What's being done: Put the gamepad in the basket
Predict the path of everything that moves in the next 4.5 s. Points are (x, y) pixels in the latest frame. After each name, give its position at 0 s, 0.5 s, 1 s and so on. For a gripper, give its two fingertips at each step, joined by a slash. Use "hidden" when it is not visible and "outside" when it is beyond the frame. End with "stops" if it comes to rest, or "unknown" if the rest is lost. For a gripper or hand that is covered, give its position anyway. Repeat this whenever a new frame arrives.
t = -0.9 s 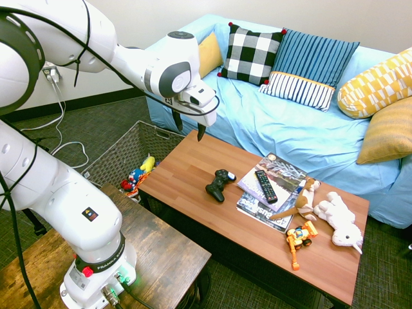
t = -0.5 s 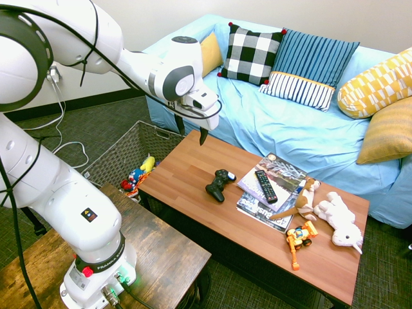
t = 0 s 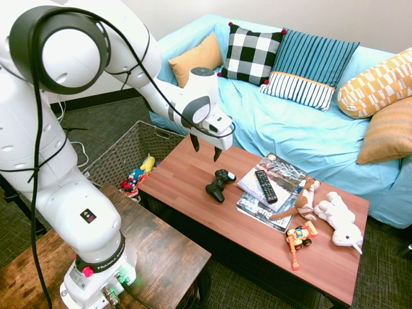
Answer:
black gamepad: (219, 183) (219, 183) (219, 183) (219, 183) (219, 183) (217, 184) (212, 175) (183, 144) (153, 132) (134, 140)
gripper: (216, 159)/(200, 150) (221, 168)/(206, 159) (225, 174)/(211, 164) (226, 184)/(213, 174) (227, 189)/(215, 179) (225, 189)/(214, 180) (220, 183)/(213, 176) (195, 142)/(186, 137) (157, 130)/(149, 126) (137, 146)/(129, 143)

